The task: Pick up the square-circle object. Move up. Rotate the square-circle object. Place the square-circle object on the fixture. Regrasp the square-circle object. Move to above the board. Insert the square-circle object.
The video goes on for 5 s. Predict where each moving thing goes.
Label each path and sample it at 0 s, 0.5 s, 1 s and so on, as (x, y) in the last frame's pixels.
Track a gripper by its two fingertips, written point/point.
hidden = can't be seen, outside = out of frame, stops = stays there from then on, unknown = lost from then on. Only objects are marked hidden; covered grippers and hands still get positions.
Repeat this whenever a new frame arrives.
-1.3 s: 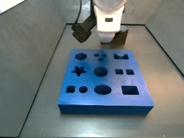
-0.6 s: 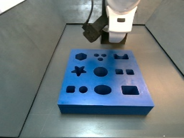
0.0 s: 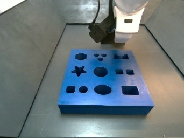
light blue square-circle peg: (118, 29) (120, 12) (120, 2) hidden (94, 0) (84, 1) (76, 3) (79, 5) (86, 6) (87, 7) (87, 13)
gripper: (117, 30)/(118, 19) (120, 17)/(121, 8) outside outside outside outside outside outside outside outside outside

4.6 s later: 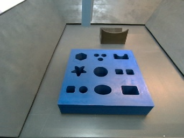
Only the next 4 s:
light blue square-circle peg: (87, 7) (87, 14) (87, 20) (86, 35) (83, 48) (82, 57) (80, 61) (74, 67) (81, 74)
blue board with shaped holes: (104, 81) (104, 81) (104, 81) (104, 81) (104, 81) (104, 81) (104, 81) (102, 82) (108, 83)
gripper: outside outside (97, 3)/outside (92, 24)/(82, 18) (86, 43)/(83, 33) (82, 52)/(84, 41) (80, 56)/(81, 46) (72, 64)/(75, 53) (79, 75)/(82, 64)

